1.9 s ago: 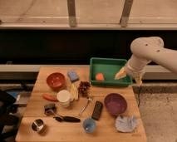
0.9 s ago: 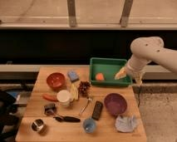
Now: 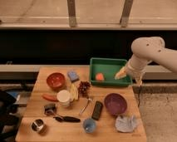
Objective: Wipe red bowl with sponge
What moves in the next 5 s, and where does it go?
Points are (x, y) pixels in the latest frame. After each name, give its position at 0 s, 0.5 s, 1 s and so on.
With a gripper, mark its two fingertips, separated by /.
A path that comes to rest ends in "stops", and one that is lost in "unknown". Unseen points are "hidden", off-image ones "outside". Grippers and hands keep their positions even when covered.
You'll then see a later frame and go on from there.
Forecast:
robot's right gripper: (118, 78)/(139, 84) (118, 78)/(139, 84) (107, 74)/(128, 76) (88, 72)/(107, 69) (82, 72)/(100, 67) (80, 70)/(98, 65) (68, 67)/(85, 62) (66, 67)/(82, 62) (68, 70)/(83, 66) (68, 71)/(83, 66) (68, 74)/(82, 70)

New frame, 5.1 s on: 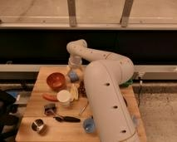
blue sponge: (73, 76) (74, 77) (73, 76) (73, 76) (72, 76) (72, 77) (73, 72) (70, 69) (61, 70) (53, 74) (52, 75)
robot's right gripper: (68, 74)/(82, 70) (70, 74)/(84, 71) (69, 76)/(83, 72) (66, 76)/(79, 72) (67, 77)/(76, 74) (72, 75)/(73, 74) (74, 69)/(75, 69) (70, 65)/(71, 65) (61, 66)/(61, 66) (51, 72)/(52, 71) (52, 72)/(52, 71)

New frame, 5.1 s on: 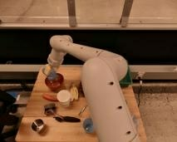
blue sponge: (52, 75) (53, 82) (53, 82) (57, 79) (55, 78) (55, 79) (58, 79) (58, 77) (59, 79) (59, 81) (59, 78)
robot's right gripper: (52, 72)/(53, 71) (51, 78)/(52, 78) (52, 79)/(53, 78) (56, 76)/(57, 76) (54, 74)/(55, 74) (51, 77)/(52, 77) (59, 76)/(60, 76) (56, 73)/(57, 73) (53, 76)/(54, 75) (59, 78)/(60, 78) (59, 75)/(60, 74)

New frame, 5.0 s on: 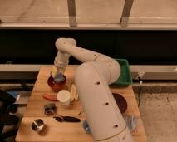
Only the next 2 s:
blue sponge: (59, 78) (56, 80) (57, 83) (55, 81) (54, 80)
robot's right gripper: (59, 75)/(60, 74) (53, 77)/(53, 76) (56, 80)/(57, 79) (58, 77)/(59, 77) (53, 76)/(54, 75)

